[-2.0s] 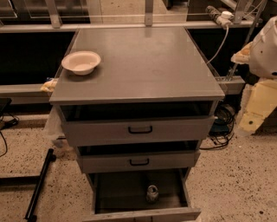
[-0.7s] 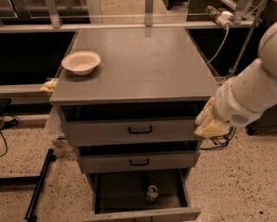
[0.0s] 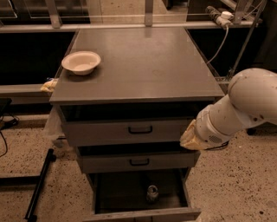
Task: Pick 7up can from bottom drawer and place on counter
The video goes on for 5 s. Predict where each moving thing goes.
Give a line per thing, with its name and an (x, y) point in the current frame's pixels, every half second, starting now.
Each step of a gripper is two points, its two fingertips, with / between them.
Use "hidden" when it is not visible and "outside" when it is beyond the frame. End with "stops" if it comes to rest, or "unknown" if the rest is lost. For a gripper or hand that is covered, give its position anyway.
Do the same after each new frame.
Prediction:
robot gripper: (181, 140)/(181, 144) (177, 151)/(178, 155) (170, 174)/(171, 178) (164, 178)/(164, 182) (162, 183)/(163, 187) (164, 187)/(164, 191) (165, 188)/(165, 192) (166, 188)/(166, 192) (165, 189)/(166, 192) (164, 189)/(165, 193) (163, 184)/(161, 199)

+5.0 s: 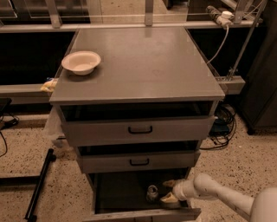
silver 7up can: (152, 194) (152, 194) (152, 194) (152, 194) (152, 194) (152, 192) (152, 193) (154, 189) (154, 180) (154, 180) (151, 175)
robot gripper: (163, 184)/(161, 199) (163, 177)/(159, 206) (158, 178)/(156, 202) (155, 178)/(153, 201) (152, 179)/(150, 202) (151, 182)/(149, 200) (151, 184)/(149, 200) (153, 180)/(151, 197) (154, 171)/(151, 189) (153, 171)/(150, 189) (151, 166)/(148, 184)

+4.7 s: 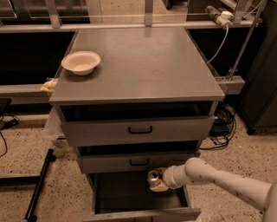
silver 7up can: (154, 180) (150, 173) (149, 169) (150, 167) (153, 165) (159, 160) (163, 157) (164, 141) (167, 117) (168, 115) (174, 110)
robot gripper: (153, 171)/(150, 189) (150, 164)/(147, 182) (150, 160)/(147, 178) (151, 158)/(148, 176) (153, 155)/(149, 173) (159, 150)/(153, 168) (161, 148)/(155, 166) (163, 130)/(156, 148) (167, 104)/(160, 124) (169, 102)/(162, 123) (174, 96)/(167, 118)

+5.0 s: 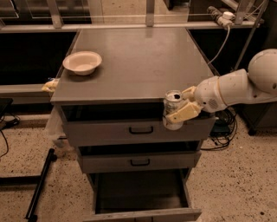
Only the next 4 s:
silver 7up can: (174, 110) (167, 84) (166, 69) (165, 63) (161, 62) (163, 65) (164, 68) (165, 71) (164, 70)
robot gripper: (174, 96)/(167, 118) (169, 70)/(160, 91) (169, 55)/(159, 77) (168, 49)/(158, 71) (164, 48)/(155, 69) (166, 52)/(156, 71) (167, 55)/(157, 72) (169, 59)/(159, 75) (169, 59)/(159, 75)

